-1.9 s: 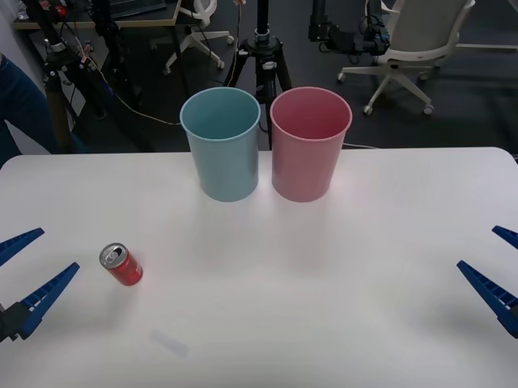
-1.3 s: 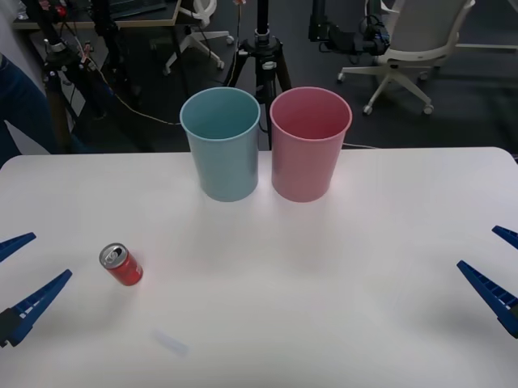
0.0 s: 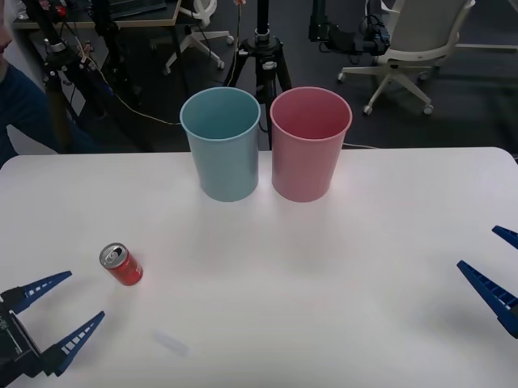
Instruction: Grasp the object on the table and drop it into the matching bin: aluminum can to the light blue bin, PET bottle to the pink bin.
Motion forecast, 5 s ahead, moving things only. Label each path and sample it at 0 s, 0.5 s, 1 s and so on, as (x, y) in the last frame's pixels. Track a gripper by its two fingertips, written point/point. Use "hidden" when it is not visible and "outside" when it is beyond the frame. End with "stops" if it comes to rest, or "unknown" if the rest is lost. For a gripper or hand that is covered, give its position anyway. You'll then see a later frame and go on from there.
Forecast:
red aluminum can: (121, 264) (121, 264) (122, 265) (124, 266) (126, 267) (123, 259) (120, 248) (116, 237) (105, 187) (94, 135) (111, 75)
robot's left gripper: (101, 313)/(70, 276) (117, 300)/(87, 266) (140, 279)/(109, 248) (153, 272)/(123, 242) (148, 263)/(133, 249) (143, 258)/(141, 256) (137, 258)/(135, 256) (133, 227)/(131, 224) (126, 195)/(123, 192) (114, 125)/(112, 122) (130, 59)/(128, 56)

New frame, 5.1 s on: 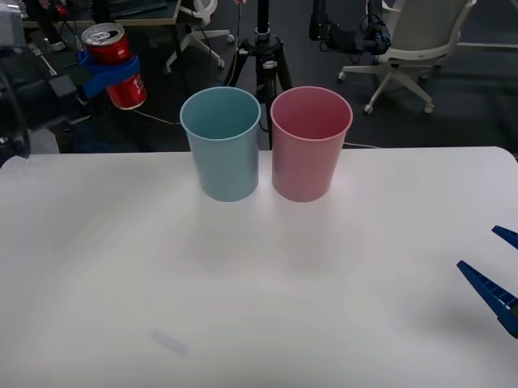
red aluminum can: (114, 66) (165, 51) (181, 54) (195, 58) (207, 62) (211, 76) hidden hidden hidden hidden hidden
robot's left gripper: (135, 53)/(133, 51) (183, 37)/(181, 36) (214, 46)/(212, 45) (220, 54)/(217, 53) (220, 51)/(217, 50) (230, 55)/(205, 45) (236, 54)/(195, 38) (231, 53)/(192, 37) (204, 67)/(167, 45) (181, 92)/(146, 66) (152, 128)/(120, 100)

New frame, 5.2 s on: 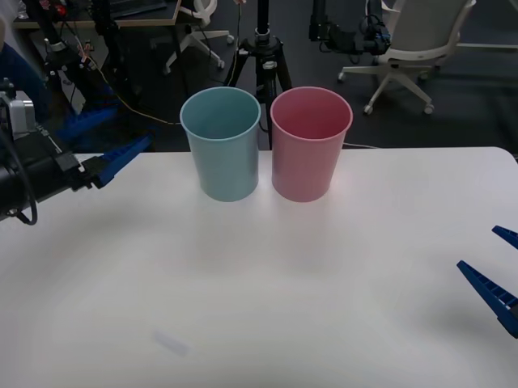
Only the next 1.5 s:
robot's left gripper: (143, 142)/(112, 115) (124, 179)/(91, 155) (108, 219)/(75, 194) (103, 228)/(70, 202)

